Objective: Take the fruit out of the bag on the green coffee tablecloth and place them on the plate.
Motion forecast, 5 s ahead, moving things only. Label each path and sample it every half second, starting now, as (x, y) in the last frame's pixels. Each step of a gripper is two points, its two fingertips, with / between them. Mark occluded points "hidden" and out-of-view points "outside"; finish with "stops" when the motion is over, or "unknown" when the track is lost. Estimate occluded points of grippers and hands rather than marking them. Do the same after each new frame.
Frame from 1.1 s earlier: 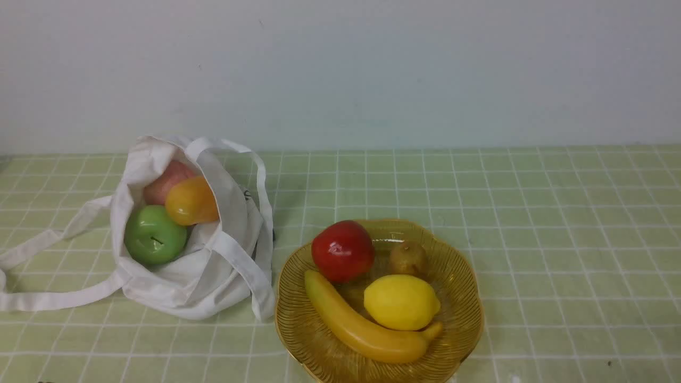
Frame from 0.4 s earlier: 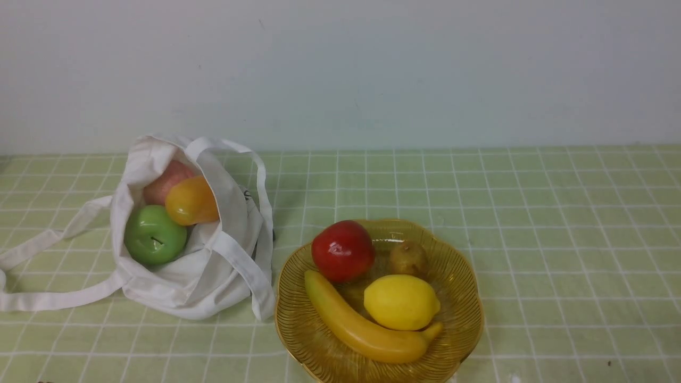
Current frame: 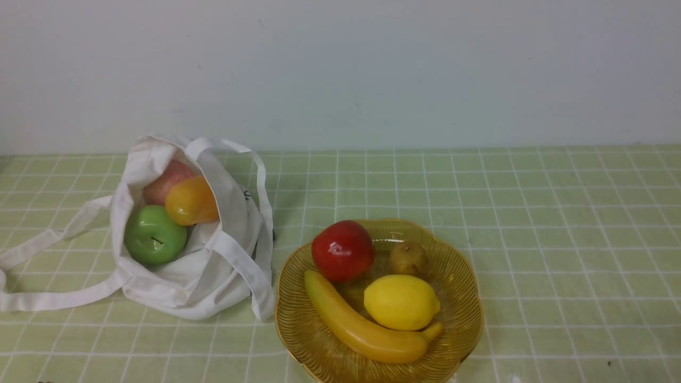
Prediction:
orange mango: (197, 200) (197, 200) (197, 200) (197, 200) (197, 200) (197, 200) (193, 191) (188, 179) (183, 167) (177, 217) (270, 256)
yellow lemon: (401, 302) (401, 302) (401, 302) (401, 302) (401, 302) (401, 302) (401, 302) (401, 302) (401, 302) (401, 302) (417, 299)
robot's left gripper: outside outside (97, 357)/(97, 357) (142, 336)/(142, 336) (134, 244)/(147, 241) (148, 216)/(196, 205) (162, 212)/(205, 201) (173, 217)/(206, 205) (153, 180)/(188, 175) (58, 231)/(107, 226) (277, 274)/(316, 277)

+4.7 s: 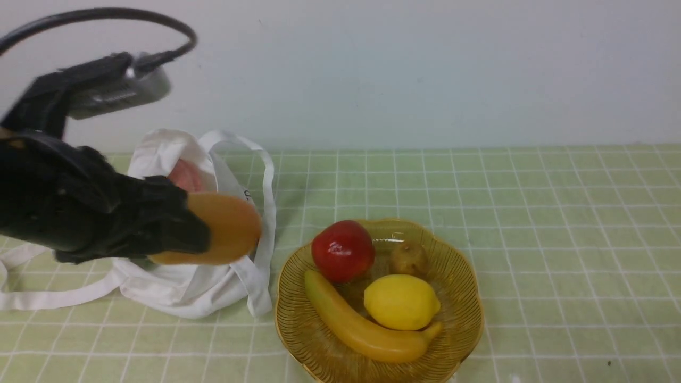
orange mango: (202, 228) (329, 280) (359, 293) (366, 297) stops
yellow lemon: (401, 302) (430, 297) (438, 299) (441, 304) stops
yellow banana: (363, 329) (363, 329) (360, 335) (357, 344) stops
robot's left gripper: (151, 242)/(194, 237) (315, 296)/(352, 301) (314, 286)/(369, 294) (267, 187)/(315, 194) (10, 255)/(10, 255) outside (39, 378)/(39, 378) (70, 374)/(70, 374) outside outside outside

